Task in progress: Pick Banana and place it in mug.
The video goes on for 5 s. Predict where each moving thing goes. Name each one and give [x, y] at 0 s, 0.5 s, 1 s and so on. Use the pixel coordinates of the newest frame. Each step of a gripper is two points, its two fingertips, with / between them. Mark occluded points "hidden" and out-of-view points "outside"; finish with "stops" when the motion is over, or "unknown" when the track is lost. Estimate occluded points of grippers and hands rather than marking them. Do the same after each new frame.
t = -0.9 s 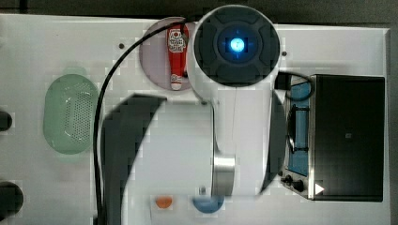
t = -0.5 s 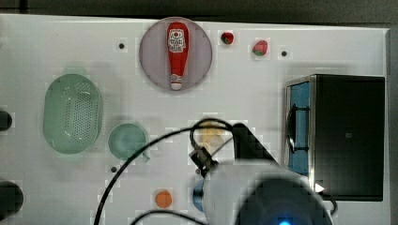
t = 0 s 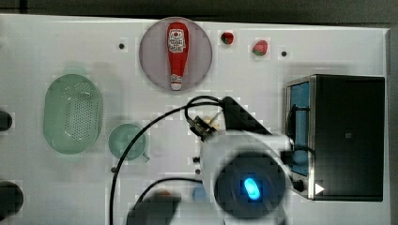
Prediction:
yellow peeled banana: [211, 134] hidden hidden hidden hidden hidden [229, 109] hidden [131, 144] [132, 140] [132, 138]
gripper: [234, 157]/[204, 131] [225, 159]/[199, 148] [221, 137]/[196, 133] [219, 141]/[200, 138] [211, 135]/[201, 134] [221, 142]/[209, 140] [228, 127]/[214, 124] [187, 145]/[171, 142] [128, 152]/[116, 148] [126, 139]/[116, 134] [137, 145]/[121, 134]

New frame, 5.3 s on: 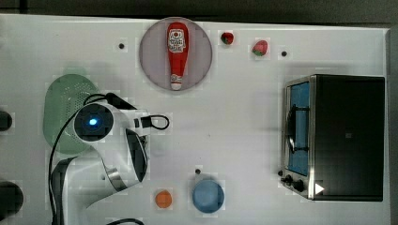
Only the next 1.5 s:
gripper: [137, 140]/[115, 125] [138, 142]/[114, 126] [160, 133]/[132, 106] [224, 147]/[200, 107]

